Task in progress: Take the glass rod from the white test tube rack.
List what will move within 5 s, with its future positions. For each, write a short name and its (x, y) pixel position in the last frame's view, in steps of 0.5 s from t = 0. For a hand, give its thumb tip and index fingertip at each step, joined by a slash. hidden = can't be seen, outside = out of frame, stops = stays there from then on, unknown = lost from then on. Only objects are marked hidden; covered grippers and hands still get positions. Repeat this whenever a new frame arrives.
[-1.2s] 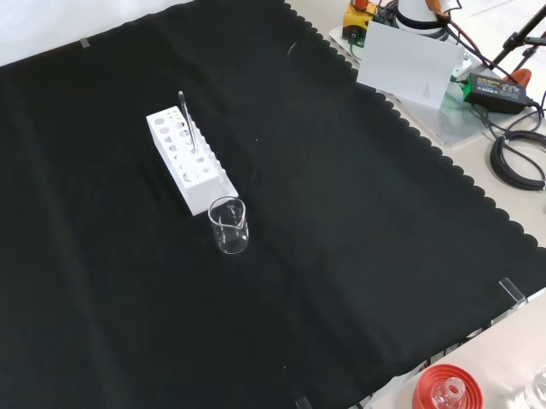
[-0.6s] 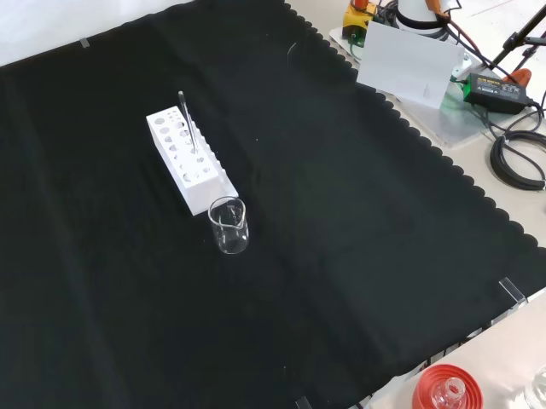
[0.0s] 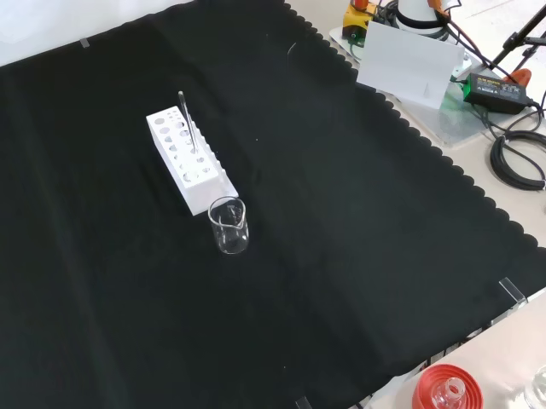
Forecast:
white robot hand: outside outside outside outside outside outside (206, 28)/(145, 32) (205, 41)/(146, 47) (203, 61)/(147, 70) (204, 77)/(151, 88) (205, 92)/(157, 105)

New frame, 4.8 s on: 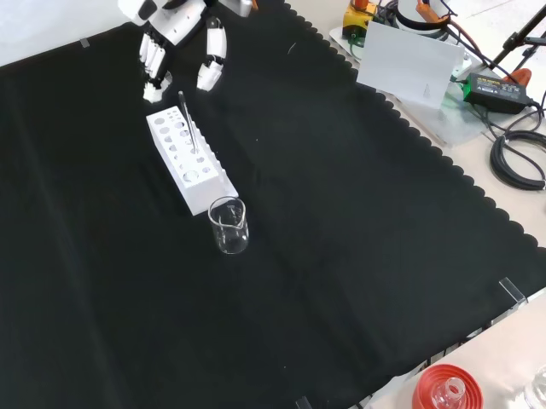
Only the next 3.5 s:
glass rod: (191, 136) (191, 136) (191, 136) (191, 136) (193, 132) (191, 114) (188, 92) (195, 76)
white robot hand: (204, 87)/(153, 99) (206, 101)/(163, 113) (205, 107)/(174, 118) (200, 113)/(178, 123) (194, 106)/(183, 111) (198, 89)/(187, 90) (203, 61)/(192, 60) (213, 41)/(203, 39)

